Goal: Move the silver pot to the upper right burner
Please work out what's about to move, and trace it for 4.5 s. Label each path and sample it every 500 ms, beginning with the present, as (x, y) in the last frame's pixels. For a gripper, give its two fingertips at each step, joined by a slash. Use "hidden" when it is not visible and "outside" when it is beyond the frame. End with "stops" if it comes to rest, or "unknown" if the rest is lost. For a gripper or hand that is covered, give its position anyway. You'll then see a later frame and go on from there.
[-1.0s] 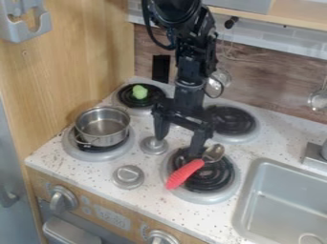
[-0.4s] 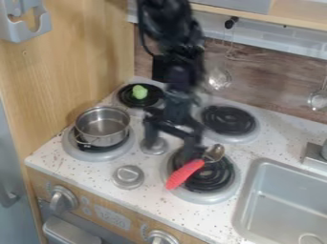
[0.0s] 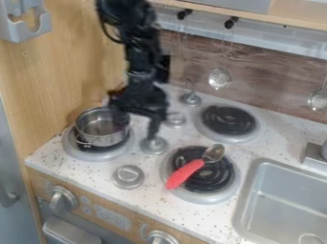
silver pot: (103, 127) (103, 127) (104, 127) (130, 122) (157, 118) (184, 113) (208, 111) (228, 110) (231, 114) (232, 117)
black robot gripper: (117, 129)/(151, 140) (119, 132)/(145, 141) (121, 134)/(140, 143) (148, 131)/(163, 139) (175, 127)/(186, 135) (203, 124)/(209, 130) (226, 123)/(231, 128) (243, 122)/(249, 128) (238, 121)/(254, 129) (235, 120)/(257, 130)

